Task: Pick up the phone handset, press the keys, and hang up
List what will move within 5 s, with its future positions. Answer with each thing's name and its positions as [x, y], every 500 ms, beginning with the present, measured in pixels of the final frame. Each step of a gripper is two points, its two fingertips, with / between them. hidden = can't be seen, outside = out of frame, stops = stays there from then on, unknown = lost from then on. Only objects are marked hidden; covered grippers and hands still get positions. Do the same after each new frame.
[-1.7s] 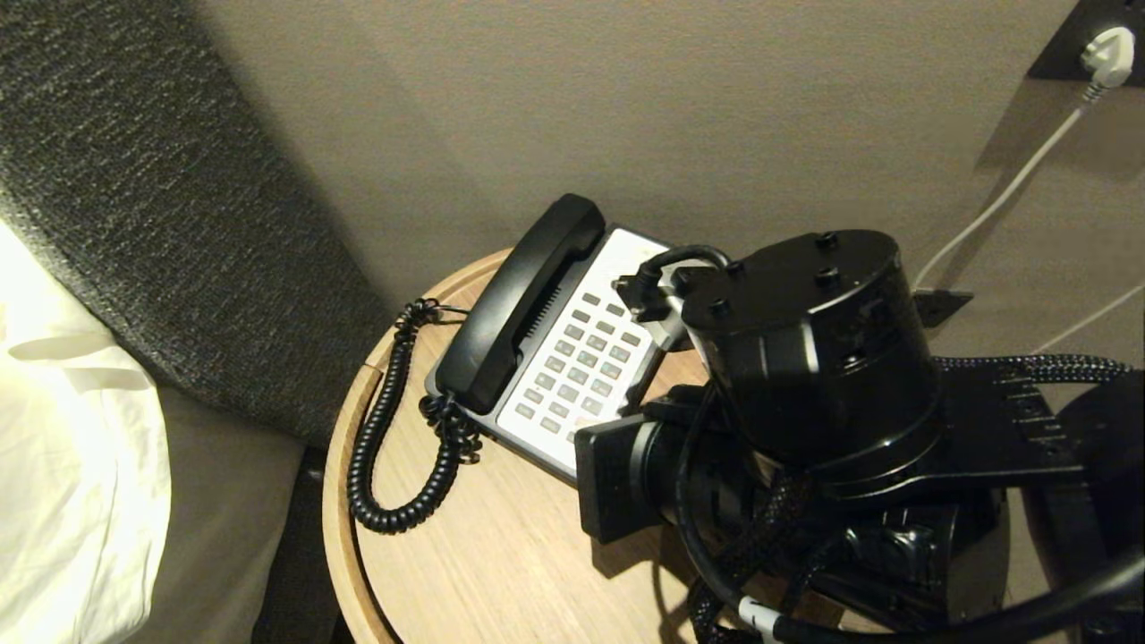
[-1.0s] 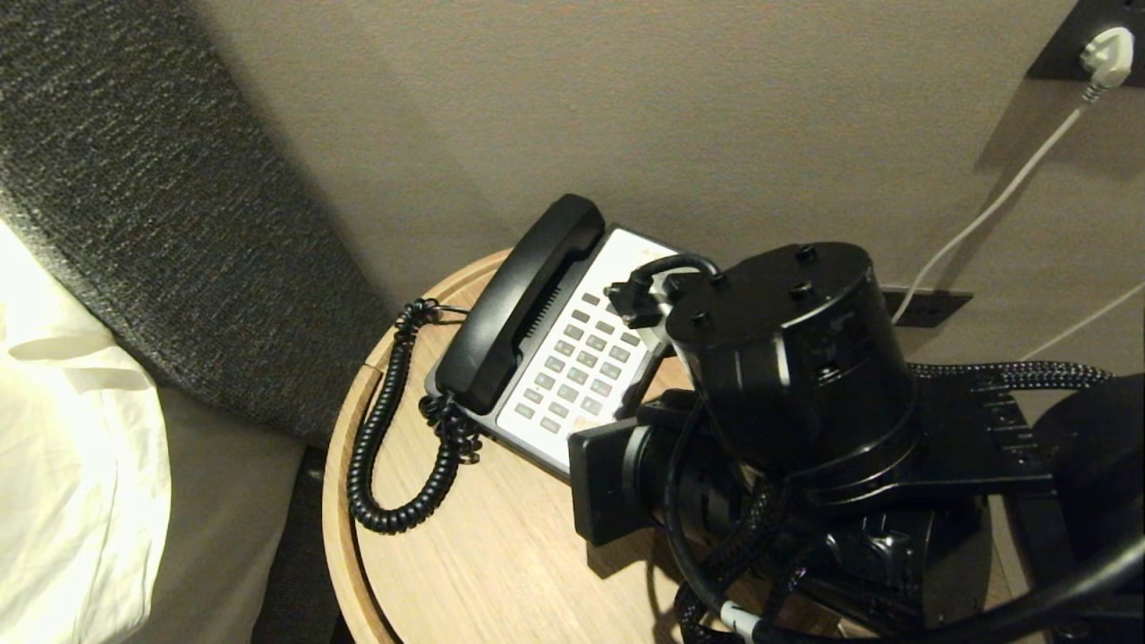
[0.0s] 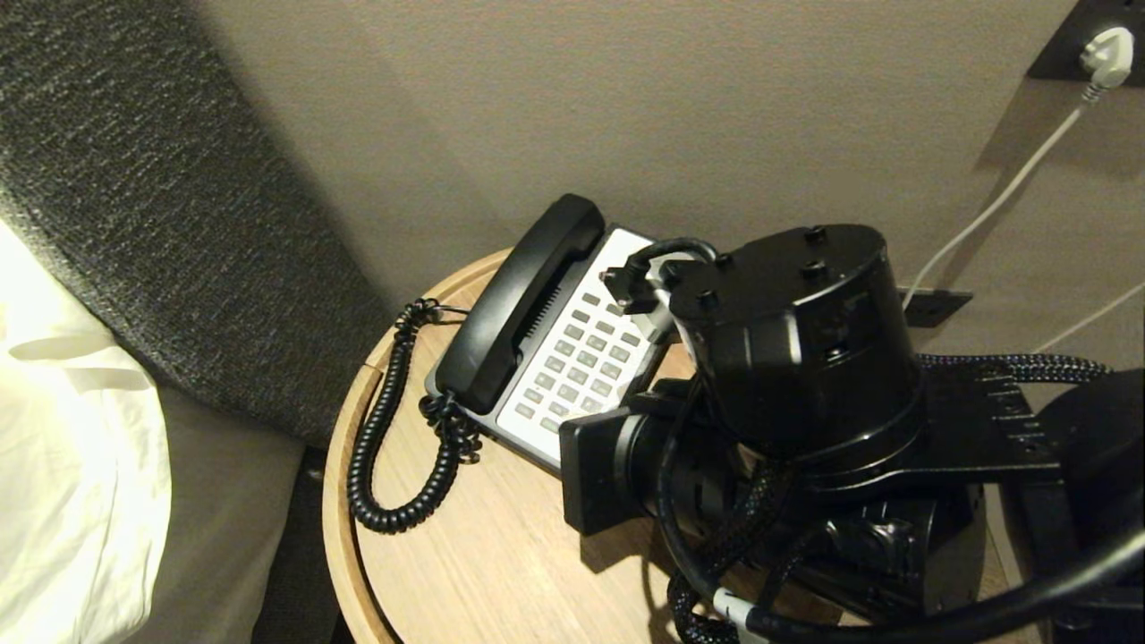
robot's right gripper: [556, 414]/[559, 413] [564, 424]/[567, 423] [567, 430]/[569, 429] [569, 428]/[572, 427] [595, 413]/[598, 412] [693, 390]/[695, 389] [845, 355]/[847, 355] outside outside outside outside

